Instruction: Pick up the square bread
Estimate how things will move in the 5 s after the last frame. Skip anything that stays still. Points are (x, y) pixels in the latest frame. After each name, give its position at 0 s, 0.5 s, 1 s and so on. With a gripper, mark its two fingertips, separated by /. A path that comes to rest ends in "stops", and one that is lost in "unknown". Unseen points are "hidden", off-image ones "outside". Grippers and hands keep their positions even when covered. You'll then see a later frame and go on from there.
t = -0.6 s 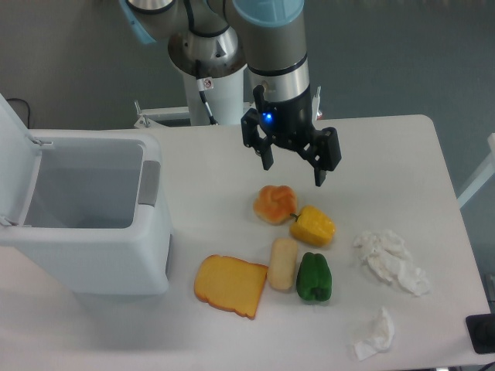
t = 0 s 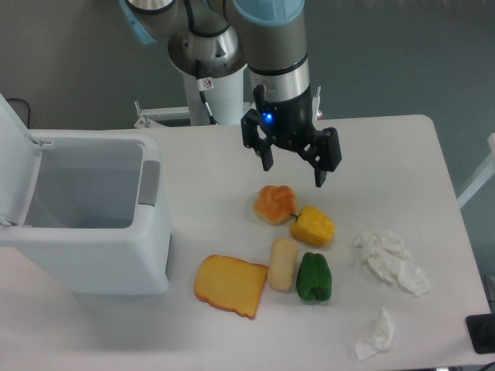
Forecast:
gripper: (318, 182)/(270, 168) (314, 198)/(268, 181) (309, 208)/(265, 191) (307, 221)/(263, 206) (310, 235)/(266, 226) (313, 246)/(270, 240) (306, 249)/(264, 243) (300, 247)/(259, 241) (297, 244)/(257, 237) (300, 247)/(260, 240) (307, 251)/(267, 245)

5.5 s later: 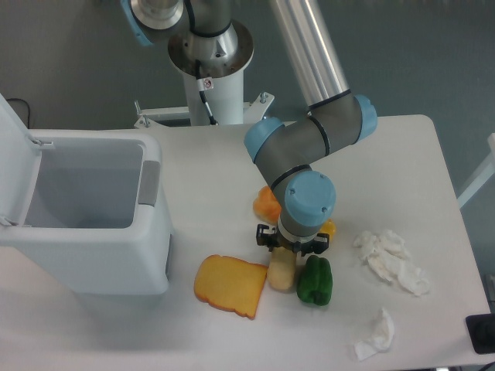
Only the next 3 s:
small beige square bread: (282, 265) (285, 265) (288, 264) (282, 258) (279, 243) (280, 224) (281, 212)
gripper: (302, 252)/(272, 247) (290, 250)/(284, 249) (295, 247)/(288, 246) (293, 239)/(286, 237) (286, 236)/(276, 231) (288, 216)/(280, 211) (303, 196)/(294, 190)

